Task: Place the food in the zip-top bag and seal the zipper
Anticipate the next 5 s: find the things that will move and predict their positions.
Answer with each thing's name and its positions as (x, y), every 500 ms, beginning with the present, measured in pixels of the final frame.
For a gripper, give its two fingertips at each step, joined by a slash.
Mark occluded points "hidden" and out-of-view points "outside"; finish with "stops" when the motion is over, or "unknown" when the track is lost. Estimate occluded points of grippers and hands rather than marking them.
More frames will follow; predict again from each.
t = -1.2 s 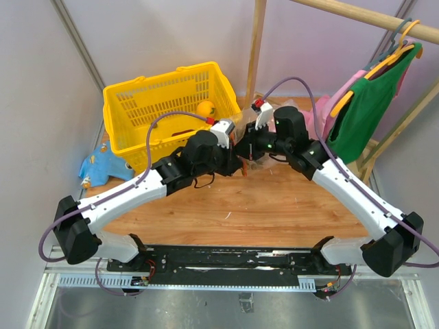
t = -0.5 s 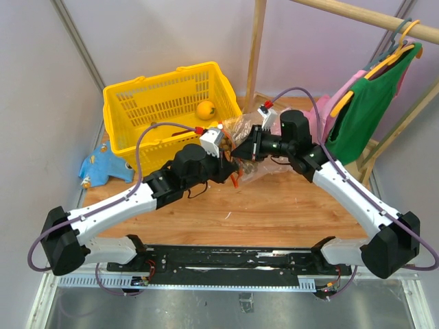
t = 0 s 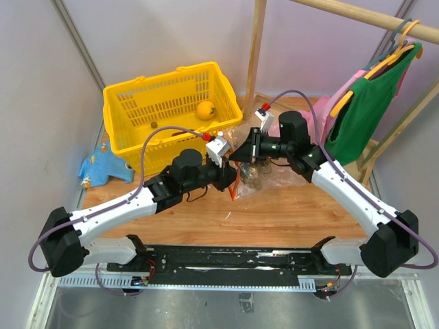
clear zip-top bag with orange zipper: (262, 162) (254, 168) (246, 174) (238, 180) (236, 181) (232, 171) (238, 166) (242, 167) (239, 167) stops
bunch of small brown fruit with leaf: (250, 175) (244, 178) (239, 181) (233, 184) (232, 184) (225, 178) (234, 171) (241, 169) (239, 169) stops
robot's left gripper: (240, 174)/(241, 175) (241, 187)/(243, 190) (230, 174)/(241, 186) (209, 160)/(226, 168) (199, 182)/(212, 185) (216, 168)/(216, 168) (221, 161)/(222, 161) (219, 162)/(221, 163) (199, 140)/(217, 145) (166, 118)/(190, 115) (168, 124)/(189, 115)
robot's right gripper: (230, 157)/(230, 157) (229, 160)/(229, 160) (229, 159)/(230, 159) (231, 159)/(231, 159) (232, 158)/(232, 158) (247, 152)/(247, 153) (267, 149)/(268, 149) (260, 153)/(261, 153) (256, 153)/(256, 153) stops

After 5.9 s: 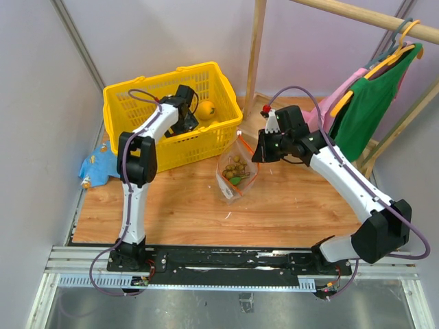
purple sweet potato: (182, 134) hidden (180, 121) (189, 120) (211, 132) (236, 157) (233, 174) (235, 179) (236, 179) (238, 178) (241, 176)
robot's left gripper: (172, 141)/(189, 130) (175, 145)/(186, 138) (172, 126)/(184, 120) (179, 111)/(192, 107) (213, 129)/(227, 130) (235, 149)/(248, 154) (232, 154)/(250, 161) (227, 151)/(250, 160) (216, 145)/(241, 153) (218, 161)/(222, 162) (222, 162)/(222, 162)
robot's right gripper: (253, 160)/(253, 160) (253, 161)/(253, 161) (252, 160)/(253, 160) (252, 160)/(252, 160) (251, 160)/(251, 160) (250, 159)/(251, 159) (249, 160)/(249, 160) (248, 159)/(248, 159) (249, 158)/(249, 158) (250, 155)/(250, 155) (253, 148)/(254, 148)

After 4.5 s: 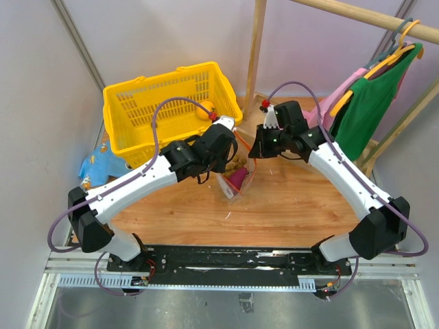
yellow mango: hidden hidden hidden hidden (212, 127) (212, 127) hidden hidden hidden (201, 115) (212, 113)
robot's left gripper: (217, 160)/(224, 162) (221, 162)/(222, 162) (220, 161)/(223, 162) (201, 138)/(222, 141) (187, 114)/(209, 108) (198, 123)/(217, 115) (204, 136)/(222, 127) (207, 141)/(220, 135) (201, 132)/(215, 127) (194, 110)/(210, 107) (205, 114)/(222, 115)
robot's right gripper: (249, 155)/(250, 155) (251, 148)/(252, 148) (258, 149)/(258, 149) (253, 150)/(253, 150) (251, 152)/(251, 151) (250, 154)/(250, 154) stops

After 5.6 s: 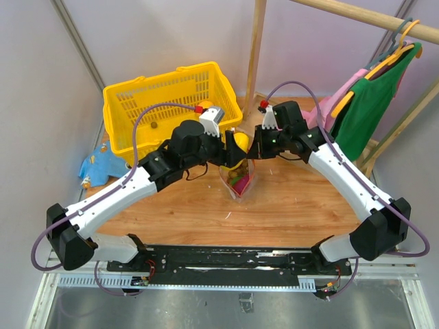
bunch of small brown fruit with leaf: (237, 171) (237, 173) (237, 173) (236, 172) (230, 178) (223, 184) (224, 186) (231, 185) stops
yellow mango: (237, 150) (238, 153) (230, 171) (226, 179) (227, 176) (228, 173) (231, 169) (236, 165) stops
robot's left gripper: (230, 149)/(246, 153) (232, 150)/(248, 154) (227, 150)/(247, 155) (219, 143)/(240, 147) (208, 167)/(219, 168) (228, 158)/(229, 158) (224, 167)/(224, 167) (223, 163)/(229, 164) (197, 129)/(218, 128) (186, 111)/(207, 102) (188, 112)/(206, 102)
robot's right gripper: (247, 157)/(248, 157) (247, 157)/(247, 157) (247, 157)/(247, 157) (247, 157)/(247, 157) (248, 157)/(248, 157) (254, 157)/(255, 157) (261, 154)/(262, 154) (258, 154)/(258, 154) (255, 155)/(255, 155) stops

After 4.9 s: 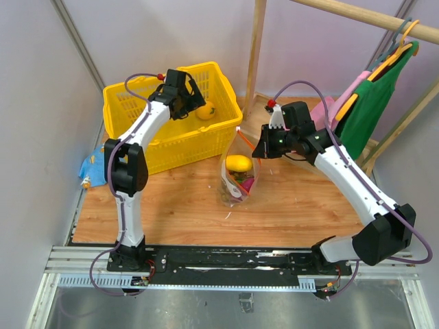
orange: (206, 110) (206, 110) (204, 110) (203, 108) (200, 98) (200, 96) (219, 117) (238, 139) (240, 154) (236, 164) (233, 173)
robot's left gripper: (185, 114)/(203, 104) (193, 113)/(210, 103) (199, 117)/(214, 108) (199, 118)/(214, 111) (194, 105)/(210, 100) (187, 98)/(205, 93) (200, 105)/(220, 105) (226, 139)/(246, 146) (230, 155)/(251, 162) (225, 155)/(249, 163) (215, 152)/(240, 160)

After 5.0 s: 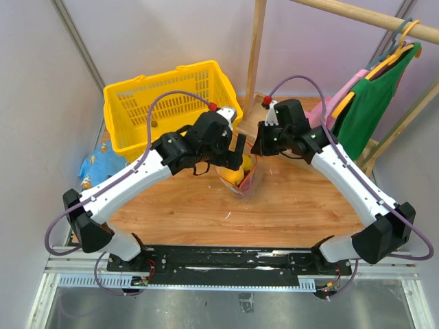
clear zip-top bag with orange zipper: (238, 168) (238, 167) (238, 168) (231, 171) (228, 172) (227, 176) (226, 177) (224, 177) (223, 177) (223, 177) (227, 177)
bunch of small brown fruit with leaf: hidden hidden hidden (231, 184) (231, 178) (228, 189) (221, 194) (220, 194) (217, 197) (221, 197) (233, 194)
purple sweet potato: (246, 184) (246, 184) (245, 184) (239, 184) (237, 187) (233, 195) (231, 196) (230, 196) (228, 199) (232, 197) (245, 191)
yellow mango: (240, 162) (239, 163) (237, 164) (225, 166) (217, 163) (218, 163) (218, 164) (213, 171) (211, 176) (211, 180) (215, 181)
orange: (233, 173) (233, 173) (233, 174) (228, 175) (223, 178) (222, 179) (221, 176) (219, 175) (219, 174) (220, 174) (224, 173)
robot's left gripper: (217, 153)/(242, 161) (200, 160)/(222, 164) (220, 167)/(220, 167) (224, 171)/(224, 171) (215, 177)/(215, 177) (215, 170)/(215, 170) (213, 169)/(214, 169) (214, 166)/(214, 166) (217, 166)/(217, 166) (216, 167)/(218, 166) (192, 156)/(206, 152)
robot's right gripper: (252, 151)/(252, 151) (252, 151)/(252, 151) (250, 154)/(250, 154) (246, 144)/(246, 144) (241, 152)/(251, 148) (228, 190)/(246, 173) (228, 198)/(253, 186) (234, 187)/(262, 179) (226, 186)/(249, 178) (234, 179)/(235, 178) (241, 170)/(242, 170)

